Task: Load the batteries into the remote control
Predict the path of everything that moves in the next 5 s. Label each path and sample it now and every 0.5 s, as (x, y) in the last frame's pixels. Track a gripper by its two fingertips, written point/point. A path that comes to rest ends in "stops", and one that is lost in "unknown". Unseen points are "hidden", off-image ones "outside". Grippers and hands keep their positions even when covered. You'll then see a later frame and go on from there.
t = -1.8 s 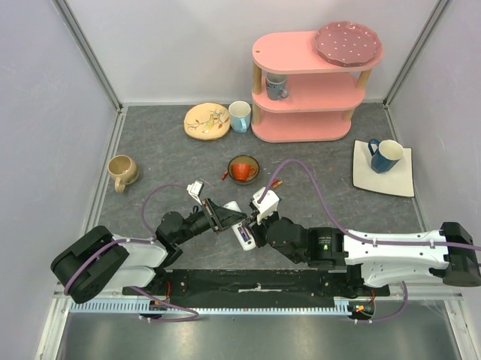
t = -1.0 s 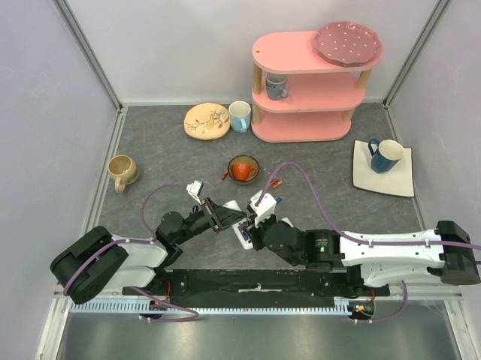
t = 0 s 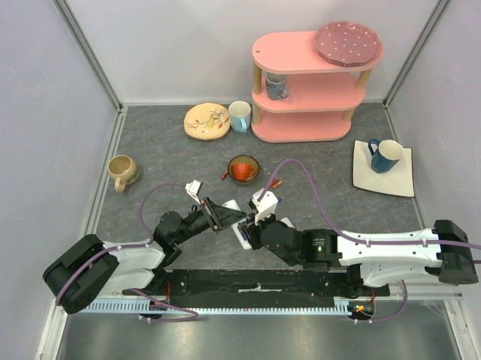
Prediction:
robot's right gripper: (241, 224)/(242, 224) (239, 227)/(244, 223) (238, 227)/(247, 221) (245, 223)/(255, 217) (244, 225)/(256, 217) (243, 221)/(260, 211) (243, 220)/(260, 214) (240, 216)/(256, 213) stops

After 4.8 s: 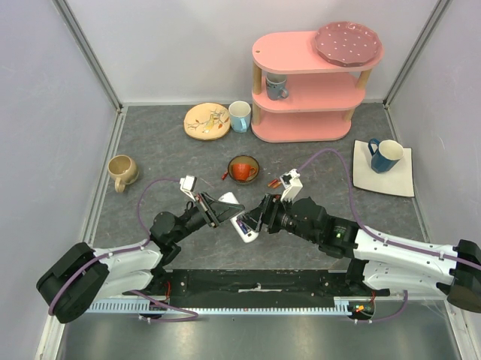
white remote control: (238, 218) (239, 218) (240, 218) (240, 218) (240, 218) (240, 218) (240, 220) (232, 227) (228, 232) stops
blue-purple battery: (245, 227) (245, 227) (246, 227) (246, 227) (246, 227) (246, 228) (246, 230) (238, 237) (234, 241) stops
robot's left gripper: (244, 205)/(243, 205) (244, 204)/(243, 204) (244, 205)/(244, 205) (246, 207)/(247, 207) (247, 207)/(247, 207) (247, 207)/(247, 207) (247, 208)/(246, 208) (237, 216)/(238, 216) (234, 222)/(235, 222) stops
robot's right gripper: (240, 216)/(254, 215) (241, 217)/(254, 216) (242, 217)/(255, 215) (237, 224)/(249, 219) (239, 227)/(247, 222) (241, 226)/(246, 222) (247, 221)/(259, 214) (280, 216)/(299, 210) (284, 226)/(298, 218) (281, 227)/(294, 220) (282, 231)/(293, 225)

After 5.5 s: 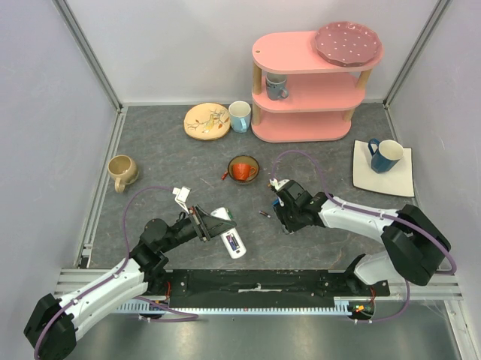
white remote control: (228, 233) (230, 233) (230, 232) (230, 232) (231, 232) (231, 233) (234, 227) (235, 218) stops
white battery cover: (289, 226) (287, 225) (286, 225) (286, 225) hidden (283, 222) (276, 214) (256, 222) hidden hidden hidden
blue-purple battery: (234, 242) (236, 242) (236, 241) (236, 241) (237, 242) (237, 243) (240, 235) (242, 226) (241, 224) hidden hidden
robot's left gripper: (235, 222)/(235, 222) (236, 221)/(236, 222) (236, 221)/(237, 221) (237, 221)/(237, 221) (237, 222)/(237, 222) (238, 223)/(238, 223) (239, 215)/(240, 214) (239, 207)/(240, 206) stops
robot's right gripper: (284, 230)/(292, 226) (285, 227)/(291, 226) (284, 228)/(296, 224) (283, 229)/(294, 224) (283, 229)/(291, 226) (283, 225)/(288, 223) (276, 219)/(282, 216) (259, 228)/(264, 224) (247, 228)/(252, 224) (244, 228)/(248, 224) (243, 229)/(247, 225)

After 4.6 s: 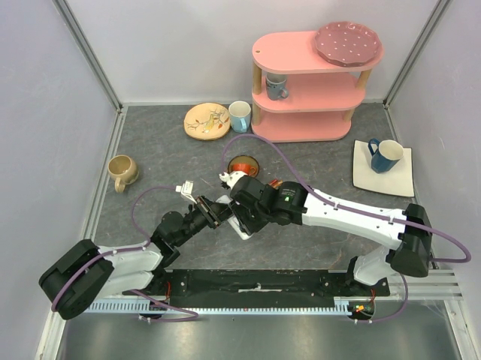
robot's left gripper: (238, 206)/(239, 205) (238, 207)/(239, 206) (239, 209)/(240, 209) (240, 210)/(241, 209) (240, 211)/(242, 210) (240, 210)/(242, 210) (241, 212)/(242, 211) (243, 214)/(244, 213) (241, 211)/(242, 210) (243, 216)/(243, 215) (244, 215)/(244, 214)
robot's right gripper: (243, 228)/(248, 224) (243, 229)/(247, 225) (244, 230)/(248, 226) (244, 231)/(248, 227) (244, 232)/(248, 227) (243, 231)/(248, 227) (240, 231)/(250, 222) (236, 228)/(251, 216) (254, 221)/(270, 211) (249, 229)/(259, 219) (244, 237)/(251, 227)

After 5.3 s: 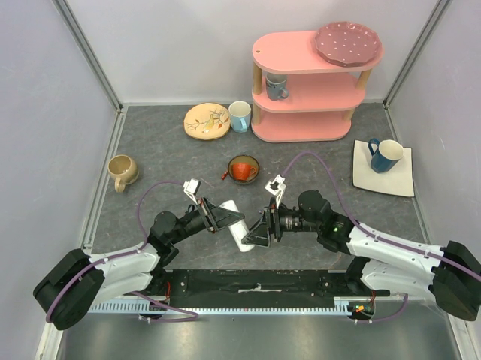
white remote control: (238, 226) (238, 226) (236, 225) (236, 227) (236, 227) (238, 229) (254, 214) hidden (311, 178) stops
robot's left gripper: (244, 215)/(244, 214) (243, 215)/(243, 214) (243, 214)/(242, 214) (243, 216)/(242, 216) (243, 216)/(243, 216) (243, 216)/(243, 216) (236, 213)/(239, 209) (213, 203)/(220, 197) (208, 212)/(217, 206) (208, 215)/(218, 209) (205, 219)/(218, 212)
robot's right gripper: (243, 240)/(249, 232) (241, 239)/(246, 233) (240, 237)/(243, 233) (238, 235)/(244, 230) (238, 234)/(240, 231) (238, 235)/(239, 233) (245, 230)/(247, 228) (301, 190)/(304, 189) (316, 185)/(320, 183) (314, 190)/(321, 187) (305, 184)/(321, 181)

